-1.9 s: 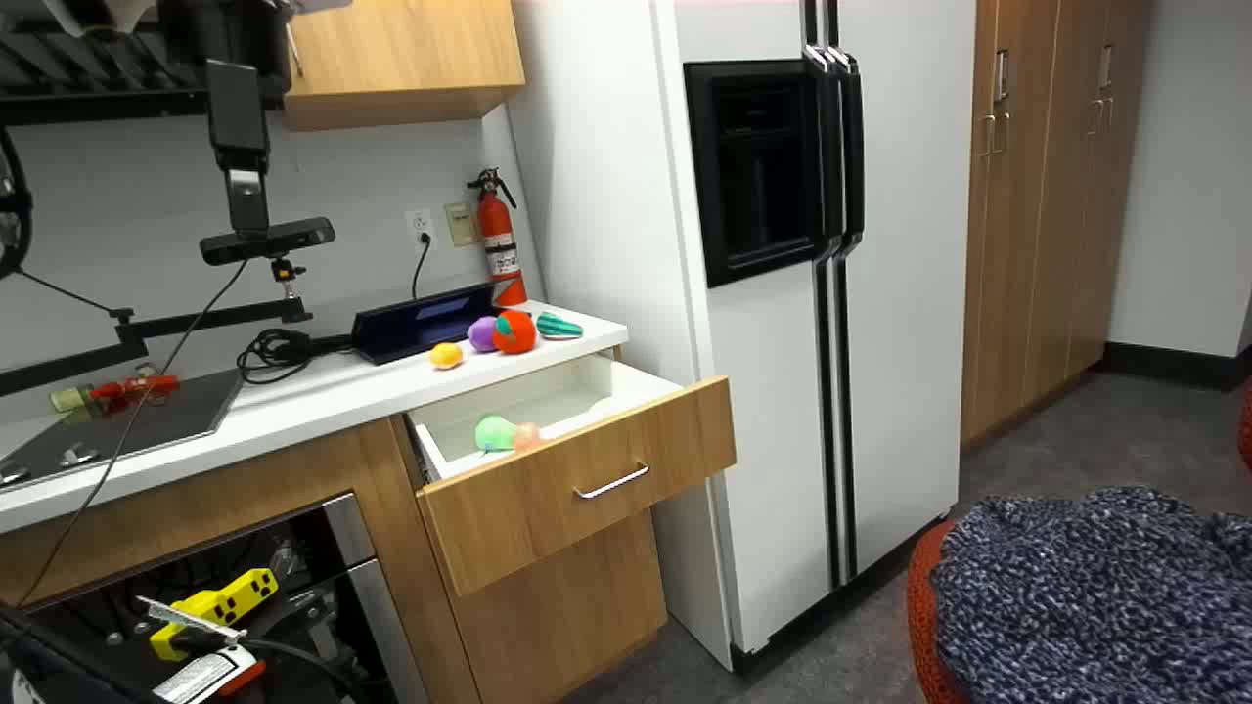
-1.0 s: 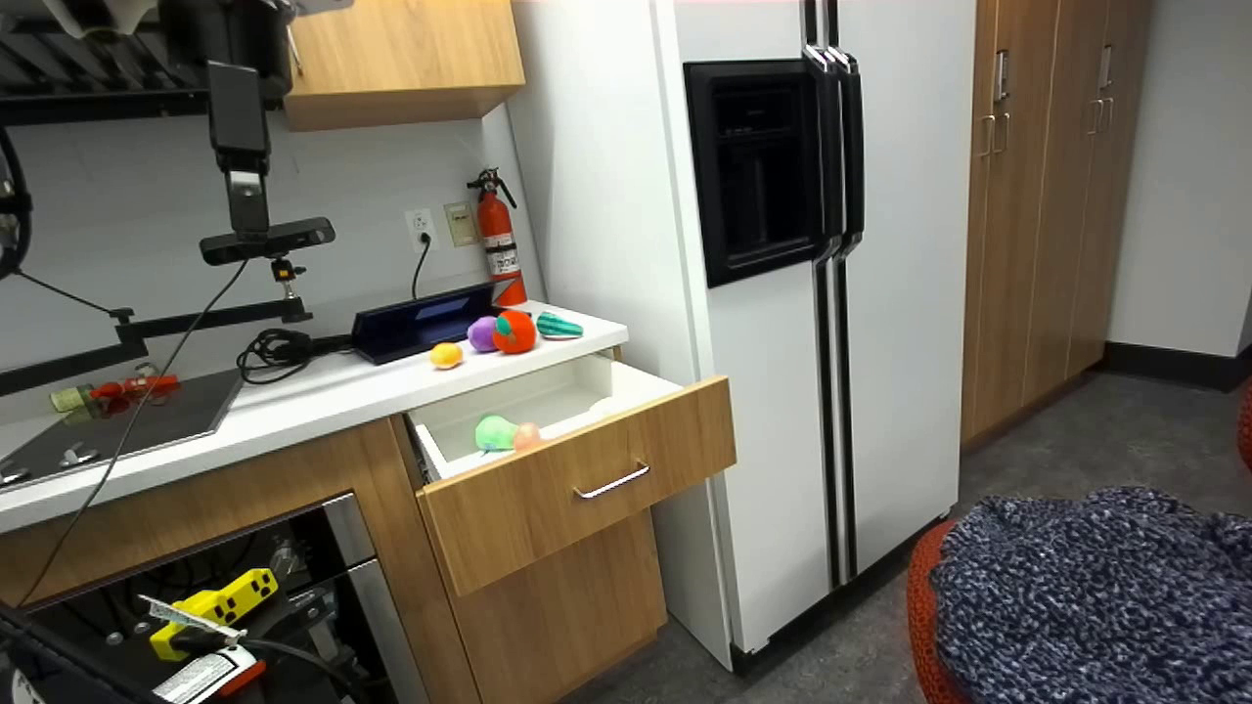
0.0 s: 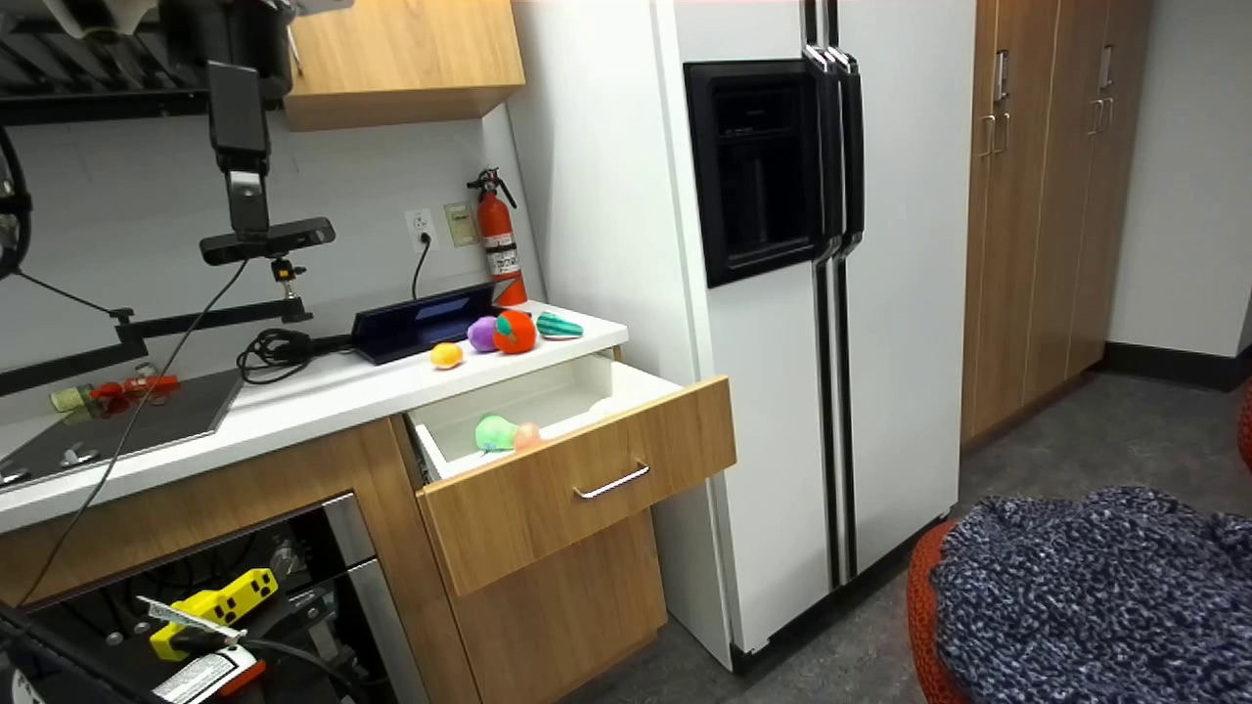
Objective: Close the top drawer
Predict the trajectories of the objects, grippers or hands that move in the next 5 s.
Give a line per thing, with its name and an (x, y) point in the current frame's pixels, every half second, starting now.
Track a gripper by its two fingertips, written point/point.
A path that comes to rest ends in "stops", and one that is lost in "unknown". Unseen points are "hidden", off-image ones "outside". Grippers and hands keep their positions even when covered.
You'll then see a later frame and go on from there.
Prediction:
gripper: (252, 227)/(255, 239) (259, 232)/(261, 243) (381, 256)/(364, 263) (461, 257)/(435, 268) (475, 264)/(447, 274) (567, 317)/(532, 319) (637, 361)/(597, 357) (668, 382)/(626, 376) (668, 384)/(625, 378) (690, 451)/(646, 439) (694, 487)/(669, 475)

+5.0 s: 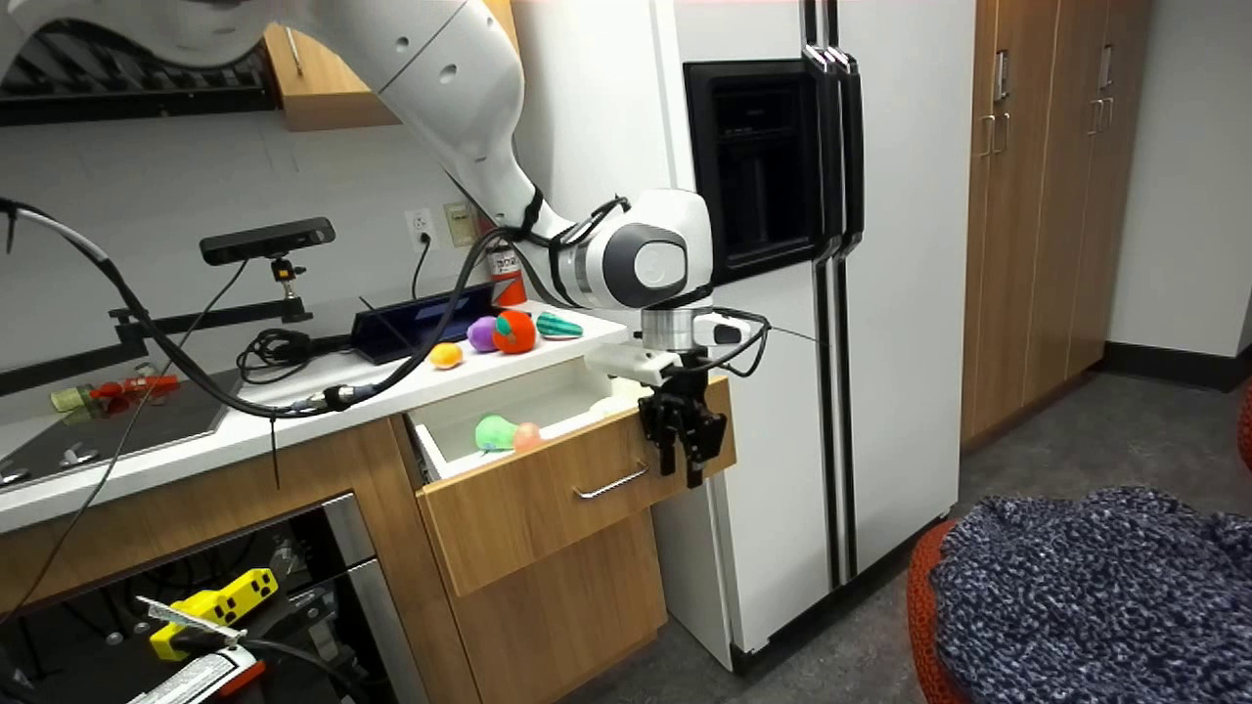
wooden drawer with metal handle: (567, 460) (566, 458) (557, 451) (546, 443) (532, 433) (524, 426) (517, 419) stops
gripper: (694, 487)/(669, 475) (679, 475)/(678, 475) (642, 462)/(641, 462) (612, 445)/(611, 445) (579, 422)/(578, 421) (552, 405)/(552, 405) (526, 396)/(525, 396) (519, 395)/(519, 395) (554, 386)/(553, 386) (578, 369)/(577, 369) (560, 349)/(560, 349)

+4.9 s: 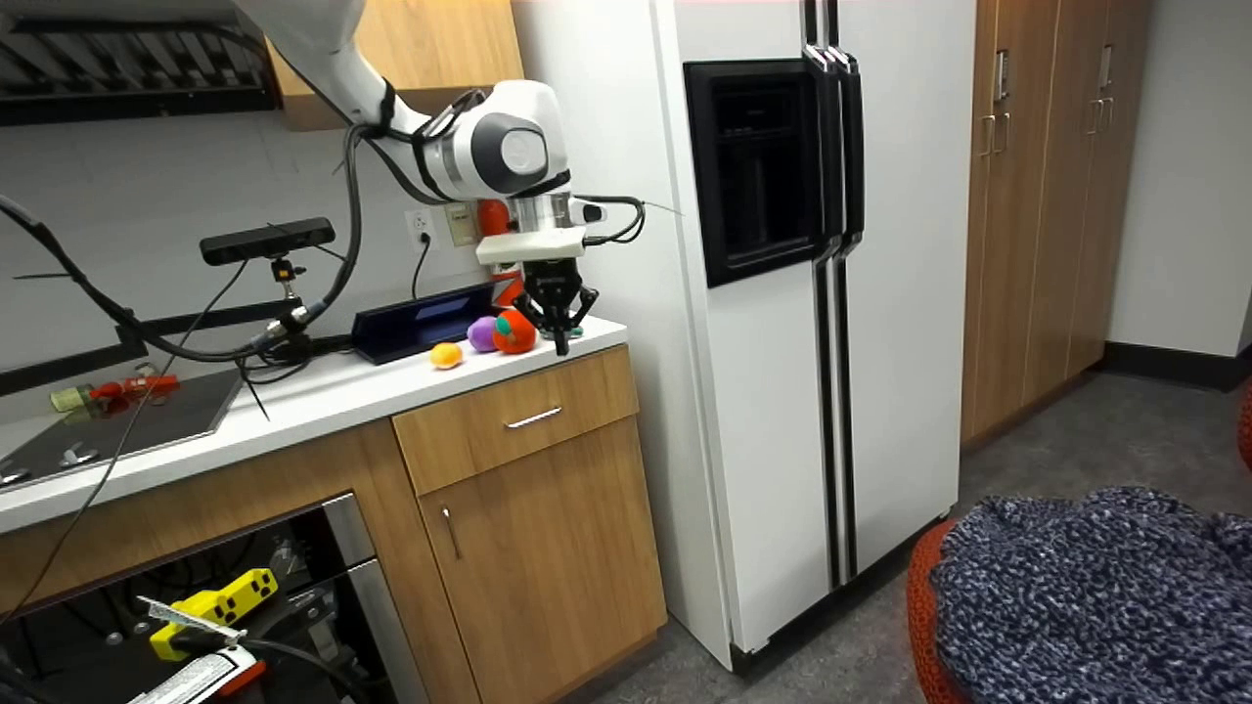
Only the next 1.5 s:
gripper: (566, 353)/(565, 353) (556, 342)/(539, 344) (564, 328)/(514, 336) (558, 319)/(499, 327)

